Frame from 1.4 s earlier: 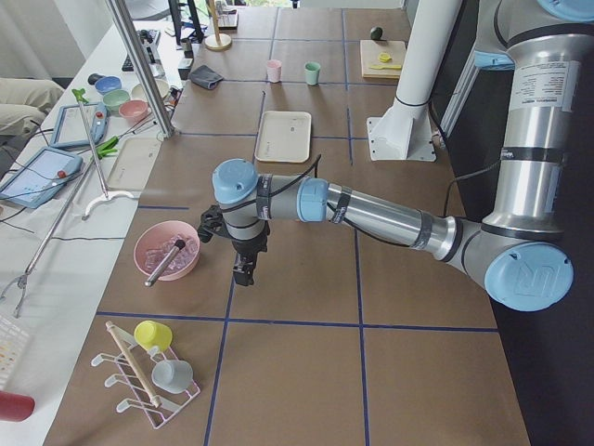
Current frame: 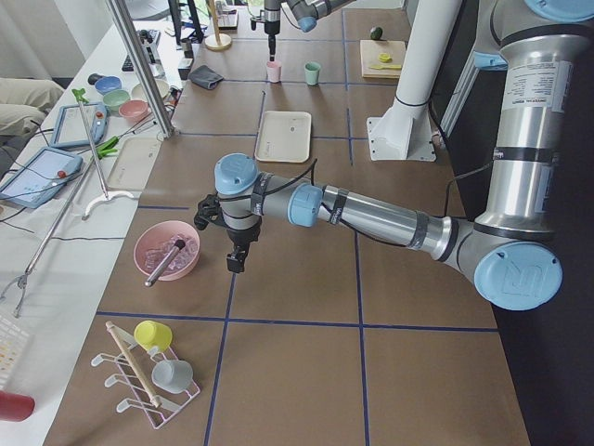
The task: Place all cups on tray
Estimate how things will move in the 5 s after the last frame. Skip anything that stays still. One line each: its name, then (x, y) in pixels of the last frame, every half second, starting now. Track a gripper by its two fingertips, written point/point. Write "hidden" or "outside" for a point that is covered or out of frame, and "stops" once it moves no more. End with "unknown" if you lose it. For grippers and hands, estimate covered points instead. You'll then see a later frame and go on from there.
pink cup: (274, 71) (274, 71) (274, 71) (273, 86) (272, 100) (271, 108) stops
robot's left gripper: (241, 270)/(254, 242) (241, 269)/(254, 242) (241, 270)/(254, 242) (241, 270)/(254, 242) (242, 270)/(254, 242) (242, 271)/(254, 243) (241, 270)/(254, 242) (255, 243)/(262, 217) (281, 222)/(282, 199) (295, 219)/(293, 198) (303, 218)/(300, 199)
robot's right gripper: (273, 61)/(272, 53) (277, 69)/(276, 62) (274, 68)/(274, 68) (271, 84)/(271, 84) (276, 103)/(276, 103) (277, 108)/(279, 106) (269, 100)/(275, 91) (267, 70)/(269, 62) (272, 47)/(270, 39) (276, 42)/(273, 34) (276, 42)/(273, 34)

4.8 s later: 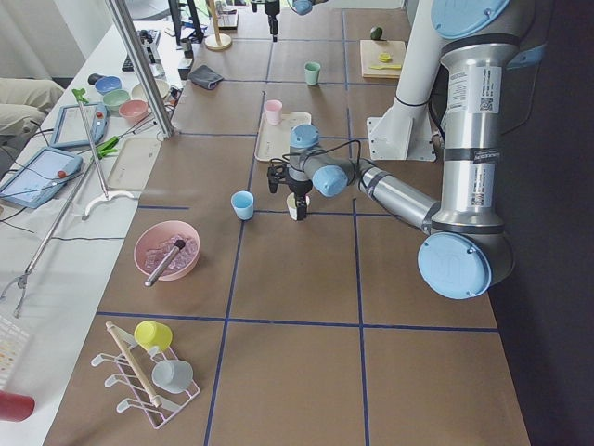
cream cup: (296, 206) (296, 206) (294, 199) (288, 175) (290, 157) (296, 143) hidden hidden hidden hidden hidden
robot's left gripper: (301, 219)/(298, 199) (303, 221)/(300, 203) (302, 215)/(301, 212) (295, 192)/(295, 191) (292, 152)/(291, 151) (300, 147)/(299, 146) (305, 150)/(302, 146) (305, 152)/(297, 135) (300, 175)/(299, 156) (298, 182)/(298, 162) (298, 182)/(297, 162)
robot's right gripper: (276, 42)/(273, 34) (276, 42)/(273, 34) (276, 42)/(273, 34) (276, 42)/(273, 34) (276, 42)/(273, 34) (276, 41)/(273, 34) (277, 41)/(274, 34) (277, 40)/(274, 33) (287, 44)/(286, 36) (300, 57)/(301, 47) (311, 61)/(310, 52)

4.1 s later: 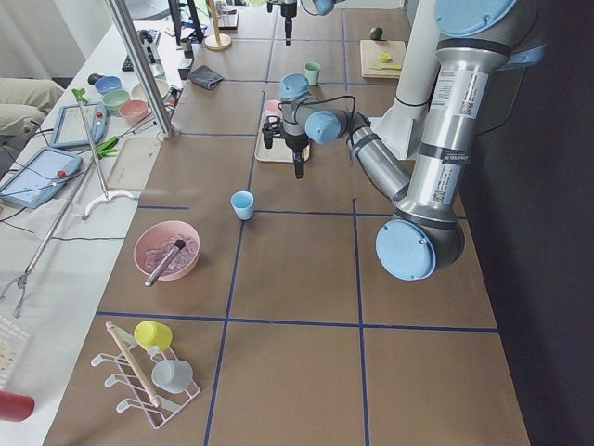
green cup: (313, 73) (313, 73) (313, 73) (313, 73) (313, 74) (310, 79) (308, 85) hidden hidden hidden hidden
robot's right gripper: (289, 45)/(288, 37) (301, 58)/(302, 48) (312, 61)/(311, 53) (317, 66)/(316, 58) (317, 70)/(317, 65) (314, 72)/(314, 72) (309, 79)/(309, 78) (306, 90)/(306, 90) (307, 103)/(307, 103) (304, 108)/(306, 103) (295, 100)/(299, 90)

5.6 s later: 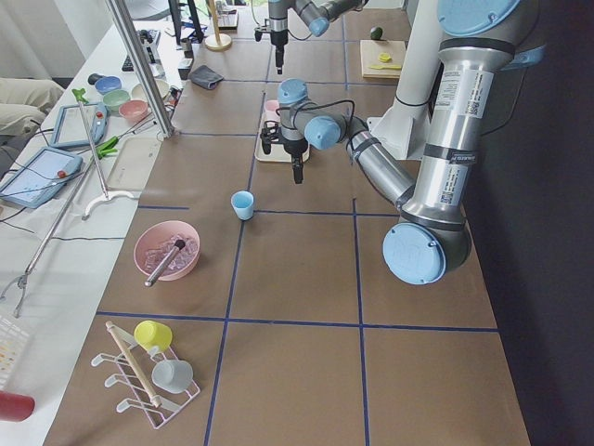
light blue cup: (242, 205) (242, 205) (242, 205) (242, 205) (242, 205) (242, 205) (241, 198) (240, 186) (241, 174) (253, 159) (265, 145)
robot's left gripper: (298, 183)/(297, 163) (276, 198)/(282, 178) (251, 210)/(257, 190) (241, 214)/(248, 193) (238, 220)/(240, 198) (243, 222)/(244, 202) (248, 219)/(247, 209) (242, 202)/(242, 201) (251, 169)/(251, 168) (268, 148)/(268, 147) (275, 145)/(274, 145)
robot's right gripper: (278, 67)/(279, 58) (279, 35)/(275, 27) (296, 14)/(291, 7) stops

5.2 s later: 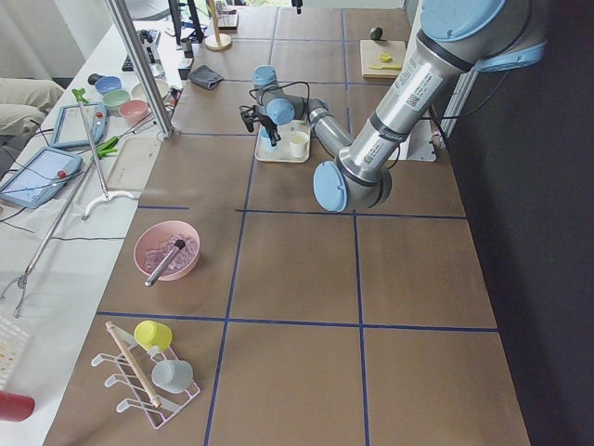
robot's left gripper: (274, 146)/(274, 146) (272, 151)/(268, 141) (265, 169)/(264, 150) (249, 223)/(257, 200) (271, 294)/(278, 263) (293, 321)/(296, 289) (295, 326)/(298, 294) (287, 320)/(290, 288) (283, 317)/(288, 285) (280, 312)/(285, 281) (271, 306)/(277, 275)

